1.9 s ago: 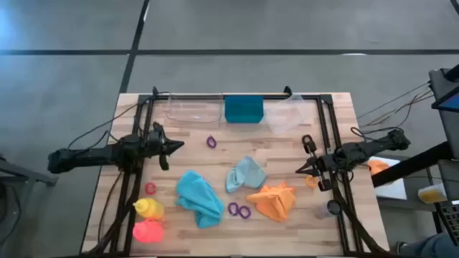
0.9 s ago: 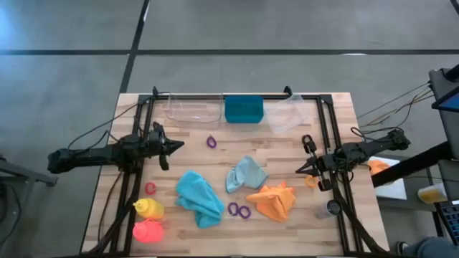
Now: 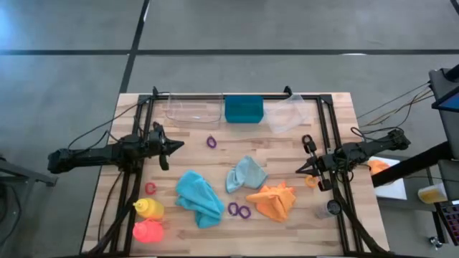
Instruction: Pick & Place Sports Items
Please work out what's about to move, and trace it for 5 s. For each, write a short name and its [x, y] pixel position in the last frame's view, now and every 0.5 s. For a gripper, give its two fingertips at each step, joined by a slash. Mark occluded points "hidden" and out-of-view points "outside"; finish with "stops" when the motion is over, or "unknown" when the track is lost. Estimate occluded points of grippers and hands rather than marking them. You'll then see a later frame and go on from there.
robot's left gripper: [184, 144]/[184, 144] [184, 144]/[184, 144] [184, 144]/[184, 144] [184, 144]/[184, 144] [184, 144]/[184, 144] [185, 146]/[185, 146] [178, 133]/[178, 133] [175, 129]/[175, 129] [175, 130]/[175, 130] [175, 134]/[175, 134] [176, 135]/[176, 135]
robot's right gripper: [296, 173]/[296, 173] [296, 173]/[296, 173] [296, 173]/[296, 173] [295, 173]/[295, 173] [297, 172]/[297, 172] [301, 168]/[301, 167] [299, 162]/[299, 161] [284, 159]/[284, 159] [274, 140]/[274, 140] [300, 113]/[300, 113] [304, 130]/[304, 130]

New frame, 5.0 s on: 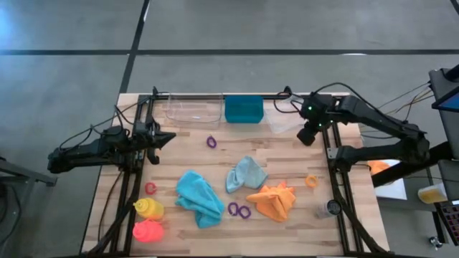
robot's right gripper: [304, 130]/[304, 130] [302, 142]/[307, 136] [300, 146]/[309, 138] [300, 149]/[309, 141] [298, 146]/[306, 138] [299, 150]/[307, 142] [302, 147]/[303, 146] [298, 146]/[298, 145] [262, 136]/[262, 135] [240, 110]/[240, 110] [241, 109]/[241, 108]

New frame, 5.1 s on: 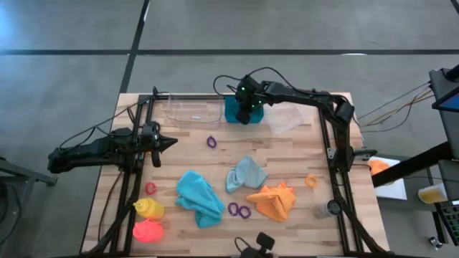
robot's left gripper: [178, 141]/[178, 141] [178, 141]/[178, 141] [181, 143]/[181, 143] [210, 150]/[210, 150] [239, 152]/[239, 162] [248, 155]/[247, 167] [243, 151]/[247, 161] [247, 155]/[250, 162] [250, 159]/[253, 166] [247, 156]/[253, 166] [245, 155]/[252, 165]
robot's right gripper: [241, 109]/[241, 108] [243, 113]/[247, 104] [259, 141]/[261, 130] [268, 165]/[269, 150] [276, 170]/[277, 156] stops

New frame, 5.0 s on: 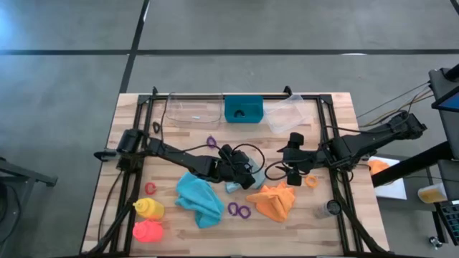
pale blue cloth: [246, 175] [246, 175] [245, 175] [244, 174] [242, 172] [237, 171] [236, 172] [233, 168] [221, 153] [220, 156] [218, 161]
robot's left gripper: [245, 155]/[252, 165] [243, 154]/[250, 164] [244, 159]/[247, 163] [246, 162]/[246, 162] [238, 160]/[238, 160] [236, 161]/[236, 161] [234, 163]/[234, 163] [230, 158]/[230, 158] [217, 144]/[217, 144] [215, 146]/[215, 146] [216, 151]/[216, 151]
robot's right gripper: [276, 167]/[277, 153] [276, 167]/[277, 153] [276, 167]/[277, 153] [276, 167]/[277, 153] [275, 168]/[276, 154] [267, 173]/[267, 159] [256, 176]/[255, 162] stops

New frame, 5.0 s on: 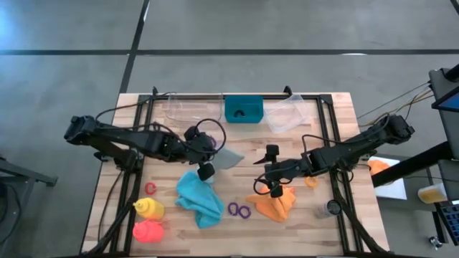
pale blue cloth: [218, 161] [225, 152] [226, 158] [224, 164] [227, 169] [220, 167] [227, 178] [229, 184] stops
robot's left gripper: [216, 151]/[216, 151] [220, 142]/[220, 142] [224, 147]/[224, 147] [232, 156]/[232, 156] [223, 151]/[223, 151] [221, 151]/[221, 151] [226, 167]/[226, 167] [229, 176]/[229, 176] stops
robot's right gripper: [254, 179]/[253, 165] [255, 179]/[253, 165] [255, 179]/[253, 165] [255, 179]/[253, 165] [255, 179]/[254, 165] [255, 179]/[254, 165] [250, 182]/[248, 166] [241, 180]/[240, 165] [231, 180]/[229, 165] [230, 180]/[228, 173] [229, 176]/[229, 176]

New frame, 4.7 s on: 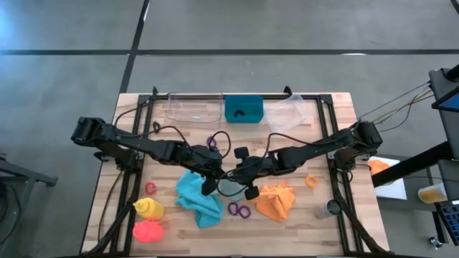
pale blue cloth: [229, 183] [230, 182] [231, 180] [231, 179] [231, 178] [231, 178] [230, 175] [227, 169] [219, 177] [215, 188] [214, 193]
robot's left gripper: [228, 178]/[228, 178] [228, 175]/[228, 178] [227, 171]/[228, 180] [224, 169]/[225, 178] [224, 170]/[225, 175] [225, 171]/[225, 171] [225, 166]/[225, 166] [226, 162]/[226, 162] [223, 171]/[223, 171] [220, 191]/[220, 191] [220, 191]/[220, 191]
robot's right gripper: [229, 177]/[229, 176] [229, 176]/[229, 176] [229, 173]/[229, 173] [232, 171]/[232, 171] [232, 172]/[232, 172] [232, 172]/[232, 172] [234, 187]/[232, 178] [238, 207]/[233, 190] [244, 213]/[237, 196] [236, 199]/[234, 181] [228, 200]/[225, 183]

